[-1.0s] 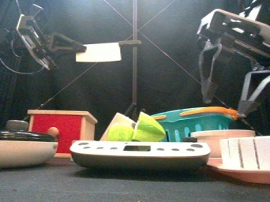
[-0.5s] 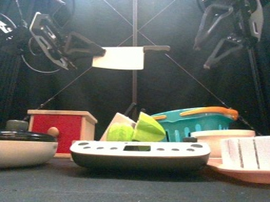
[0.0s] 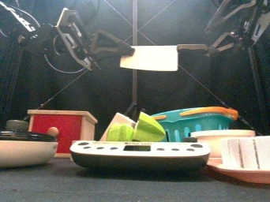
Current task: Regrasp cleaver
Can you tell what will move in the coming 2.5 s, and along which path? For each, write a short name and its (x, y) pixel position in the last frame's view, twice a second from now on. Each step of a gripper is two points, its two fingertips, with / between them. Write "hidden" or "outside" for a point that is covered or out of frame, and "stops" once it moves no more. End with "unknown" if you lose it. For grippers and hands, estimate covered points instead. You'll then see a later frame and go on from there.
toy cleaver with dark handle: (155, 57) (176, 62) (177, 67) (179, 68) (182, 68) (185, 67)
robot's left gripper: (133, 51)/(132, 48) (153, 54)/(153, 51) (155, 60)/(155, 57) (155, 60)/(155, 57) (160, 59)/(160, 57) (162, 59)/(162, 56)
robot's right gripper: (210, 25)/(209, 50) (222, 34)/(218, 60) (232, 20)/(239, 51) (233, 18)/(223, 46) (224, 39)/(214, 64) (223, 48)/(214, 71)

